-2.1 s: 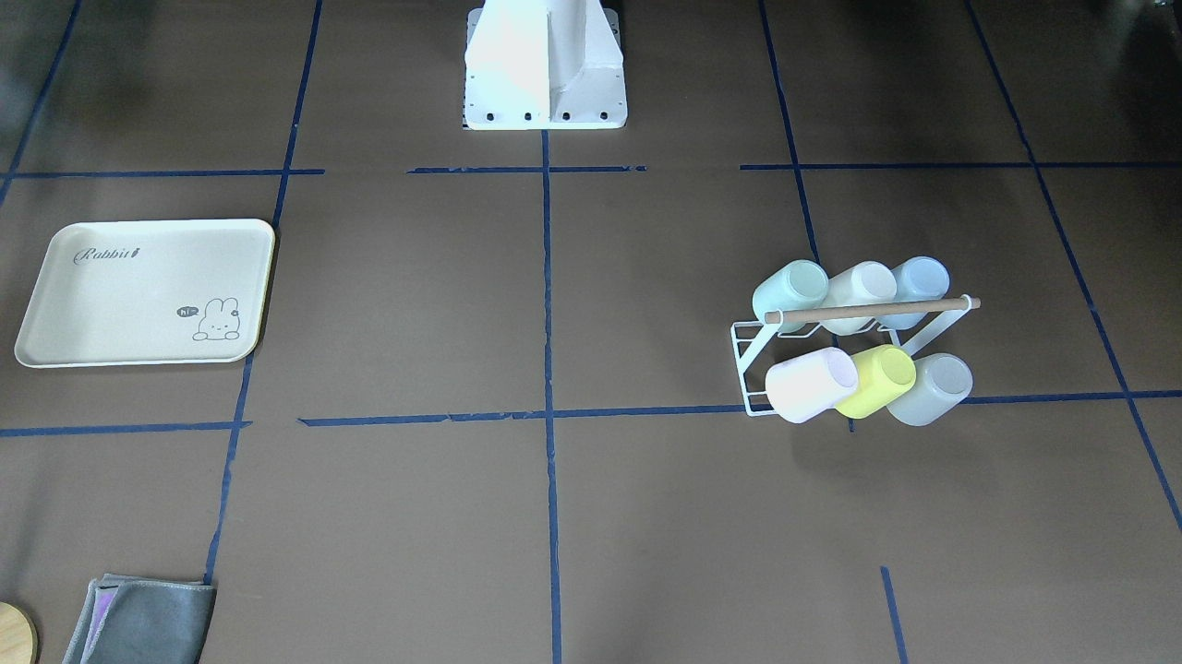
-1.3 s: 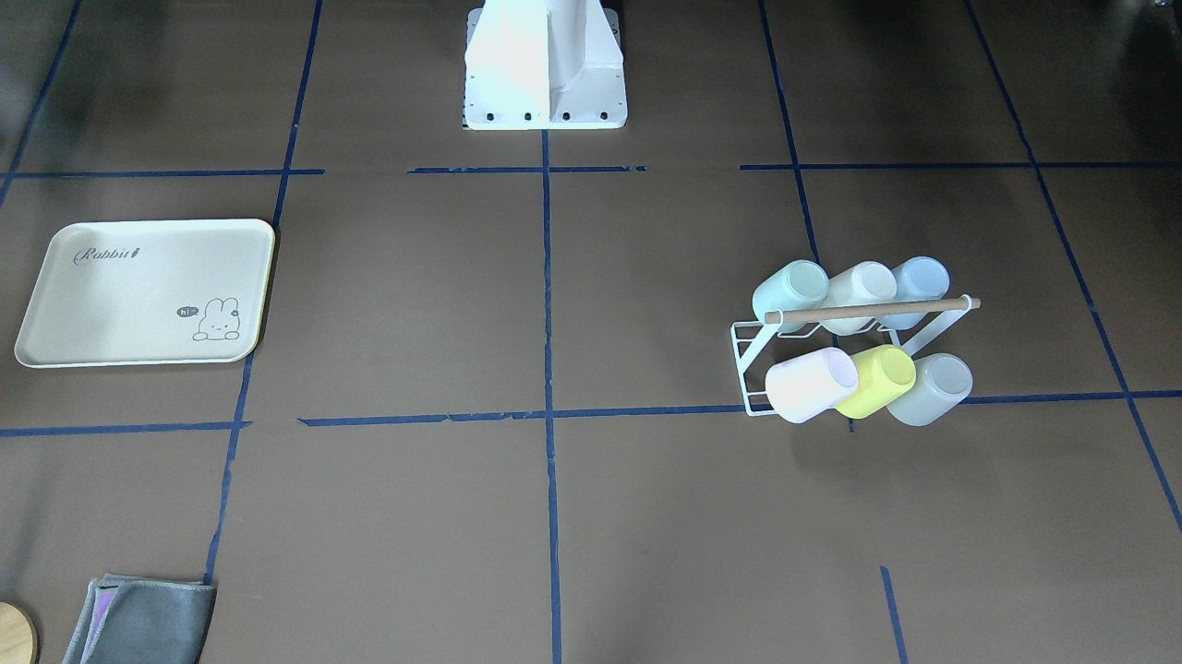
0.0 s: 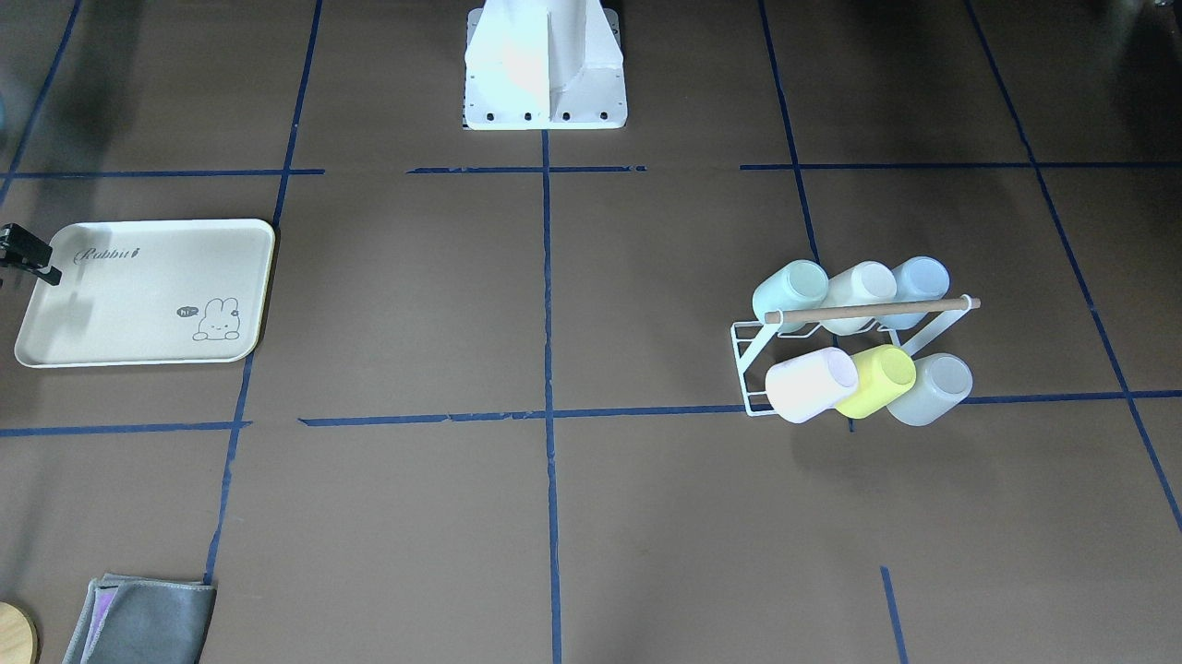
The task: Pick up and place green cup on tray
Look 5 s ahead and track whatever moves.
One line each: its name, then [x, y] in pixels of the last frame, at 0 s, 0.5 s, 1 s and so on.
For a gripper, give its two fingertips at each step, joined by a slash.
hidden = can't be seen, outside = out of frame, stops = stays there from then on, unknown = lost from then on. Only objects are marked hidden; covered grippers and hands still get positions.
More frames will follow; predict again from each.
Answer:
white rabbit tray: [148, 291] [148, 291] [150, 291] [154, 290] [176, 296] [215, 310] [316, 314] [493, 302] [538, 295] stops
robot's right gripper: [60, 280]/[4, 288] [66, 281]/[21, 287] [61, 283]/[28, 287] [51, 287]/[47, 287] [67, 288]/[63, 288] [119, 301]/[116, 302] [257, 305]/[254, 305] [413, 288]/[410, 288] [441, 277]/[438, 277] [438, 277]/[435, 278] [435, 283]/[416, 287]

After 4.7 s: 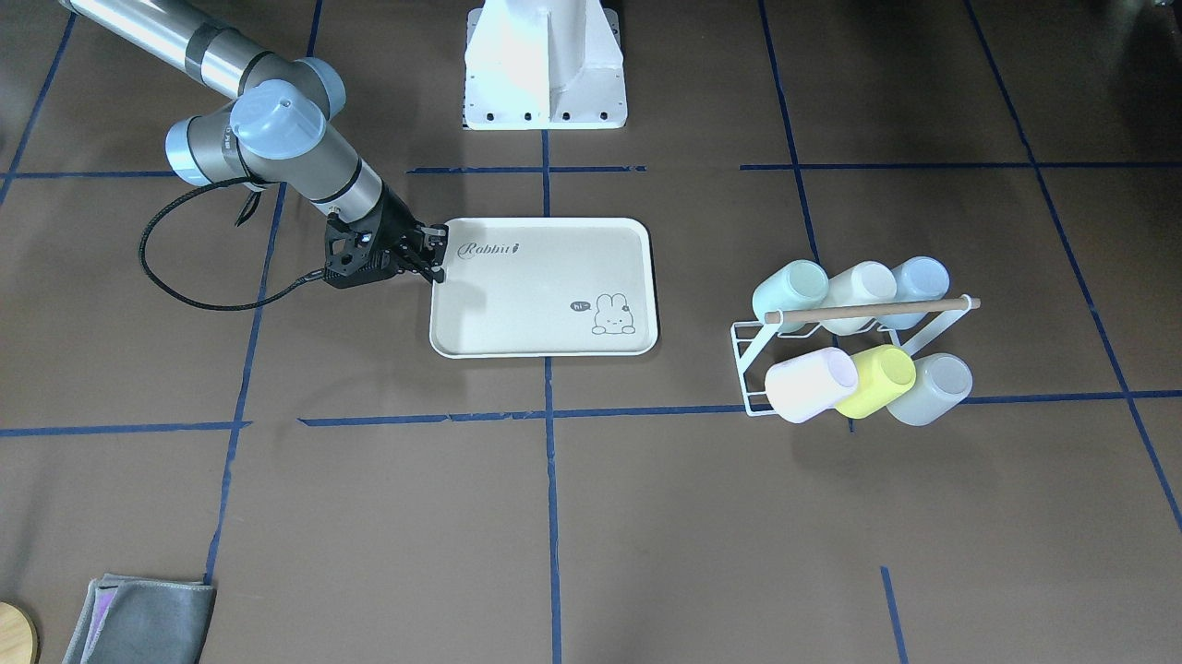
robot's left gripper: outside outside outside outside outside outside outside outside outside outside/[1104, 284] [1053, 326]/[974, 262]
robot's right gripper: [437, 278]/[434, 279] [416, 294]/[378, 300] [322, 323]/[258, 335] [93, 333]/[10, 354] outside outside outside stops

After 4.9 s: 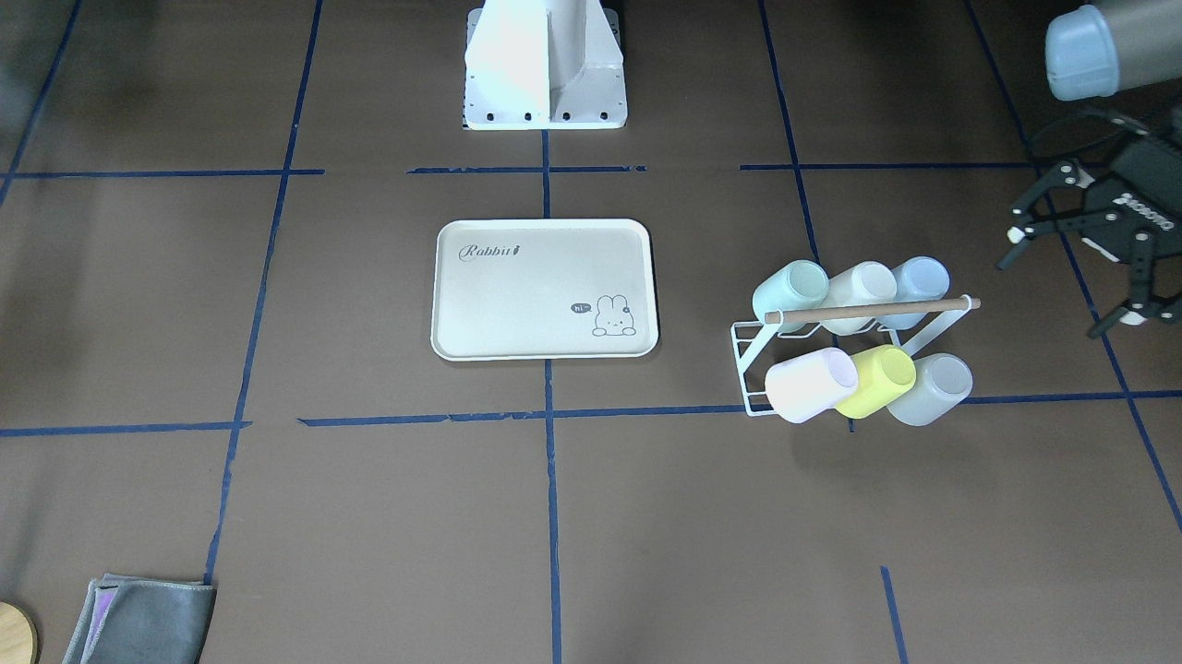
robot's left gripper: [1093, 332]/[1008, 270] [971, 313]/[902, 249] [896, 278]/[844, 225] [883, 265]/[862, 221] [875, 245]/[886, 201] [838, 237]/[865, 193] [821, 248]/[853, 204] [810, 259]/[844, 215] [797, 280]/[831, 237] [790, 296]/[824, 253] [784, 312]/[818, 270]

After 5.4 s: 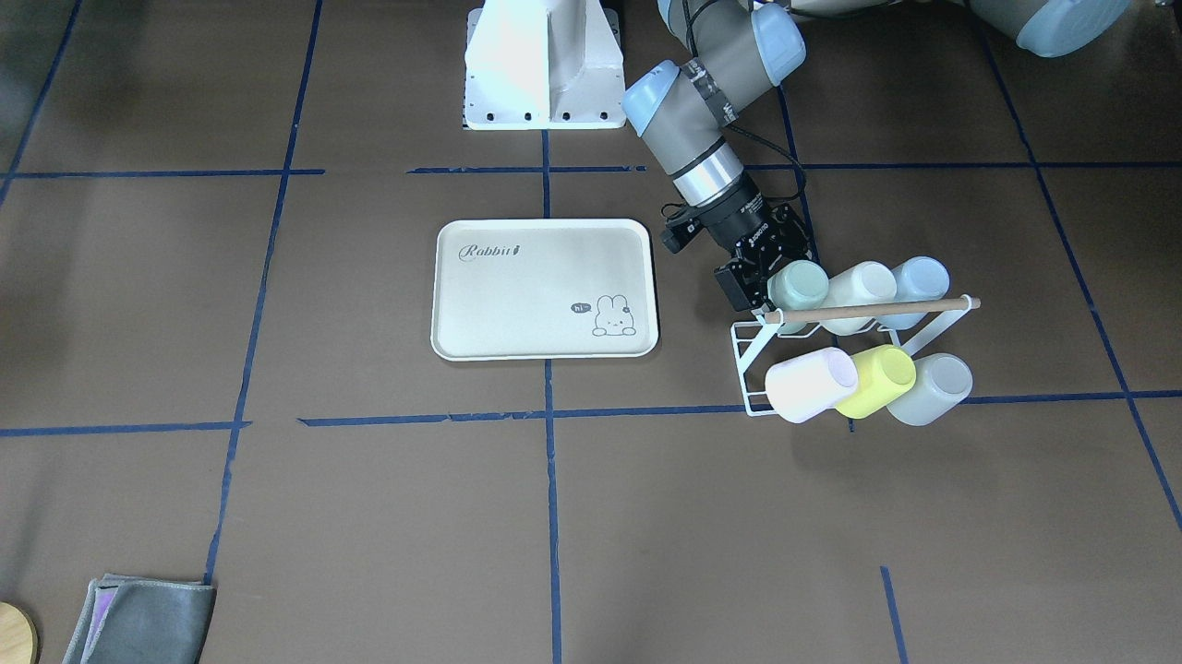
green cup: [796, 291] [798, 291] [798, 291] [799, 289] [802, 282] [822, 249] [843, 215] [840, 187] [785, 170] [725, 163] [610, 254]
robot's left gripper: [783, 328]/[814, 286] [783, 332]/[813, 291] [783, 333]/[812, 293] [785, 332]/[809, 298] [788, 327]/[809, 299] [799, 315]/[820, 287] [828, 276]/[850, 251] [832, 218]/[843, 198] [778, 194]/[757, 181] [699, 204]/[656, 187] [621, 286]/[578, 260]

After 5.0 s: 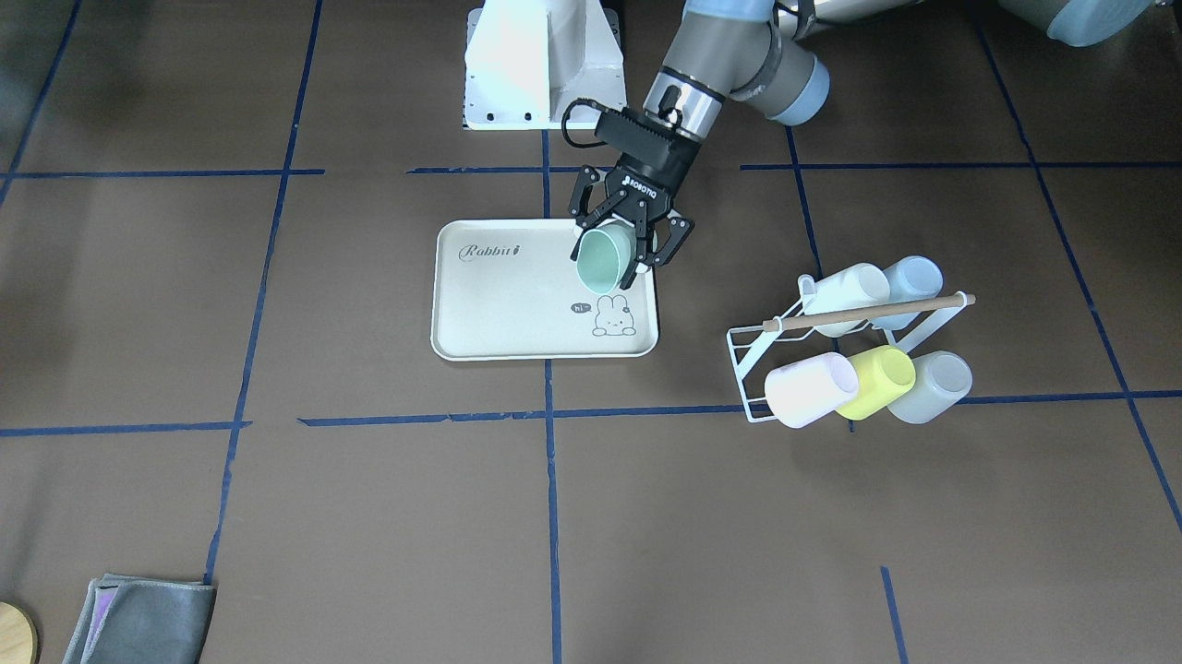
green cup: [608, 256] [579, 270] [558, 279] [555, 280] [553, 281] [551, 289] [548, 299] [543, 302] [549, 291] [555, 280] [558, 275]
robot's left gripper: [621, 287]/[577, 261] [585, 306]/[544, 278] [571, 308]/[527, 278] [567, 310]/[523, 279] [568, 311]/[524, 280] [571, 311]/[524, 279] [571, 312]/[525, 280] [565, 314]/[519, 282] [564, 314]/[518, 281] [565, 304]/[515, 266] [571, 275]/[521, 232]

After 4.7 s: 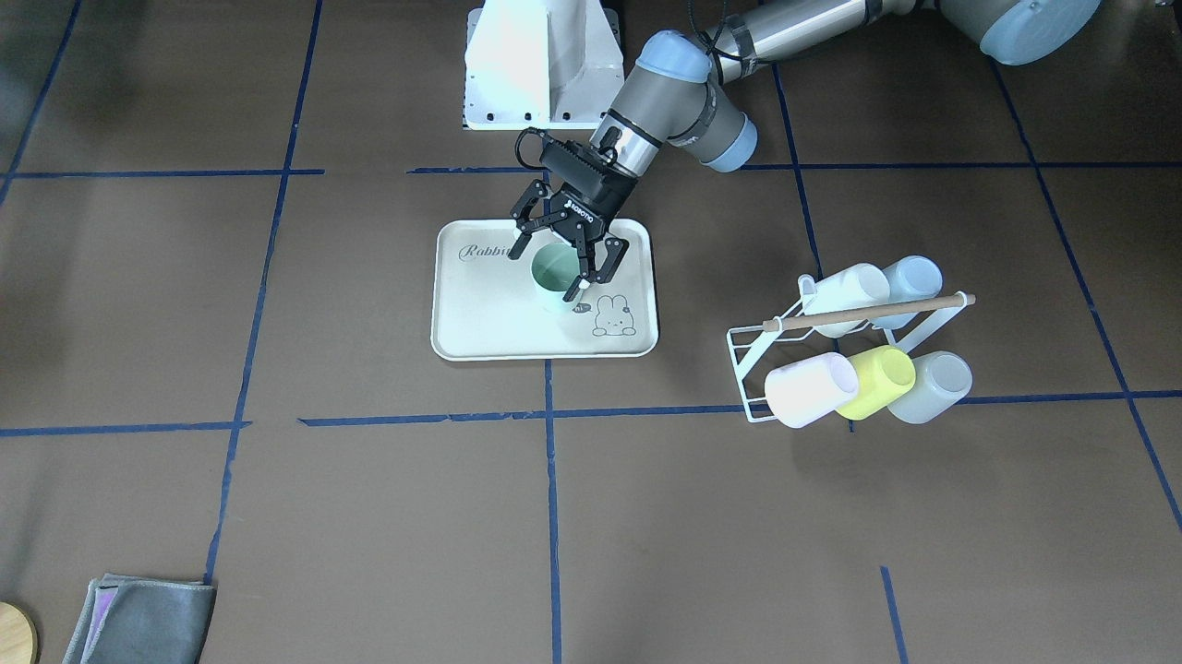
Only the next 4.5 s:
robot's left gripper: [564, 290]/[515, 250] [588, 273]/[537, 229] [669, 255]/[618, 214] [808, 273]/[755, 234] [1000, 315]/[922, 270] outside/[1153, 297] outside outside outside outside

